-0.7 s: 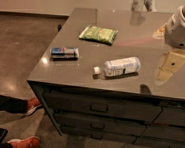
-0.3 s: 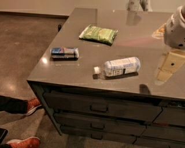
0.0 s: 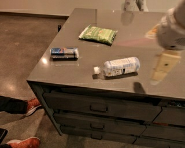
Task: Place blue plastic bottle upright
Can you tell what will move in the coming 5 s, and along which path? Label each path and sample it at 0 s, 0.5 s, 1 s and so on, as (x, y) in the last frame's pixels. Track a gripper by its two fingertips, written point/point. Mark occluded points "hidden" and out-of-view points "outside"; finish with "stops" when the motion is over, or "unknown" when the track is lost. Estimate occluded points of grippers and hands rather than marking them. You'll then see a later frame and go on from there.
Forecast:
clear plastic bottle with white cap: (119, 67) (119, 67) (119, 67) (119, 67) (119, 67) (118, 64) (117, 58) (116, 51) (116, 44) (119, 38) (121, 36)
robot gripper: (153, 83)/(146, 36) (140, 80)/(128, 39) (129, 79)/(115, 43) (121, 79)/(106, 49) (115, 78)/(106, 57) (111, 73)/(107, 59) (109, 65)/(106, 53) (107, 56)/(106, 44) (107, 46)/(108, 35) (110, 38)/(110, 29) (114, 35)/(114, 27)

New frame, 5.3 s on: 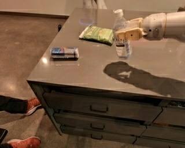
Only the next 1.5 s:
clear plastic bottle with white cap: (122, 35) (124, 38) (124, 42) (123, 45)
robot gripper: (116, 35)/(116, 26) (118, 37)/(119, 29) (118, 40)/(120, 32) (118, 42)/(121, 34)

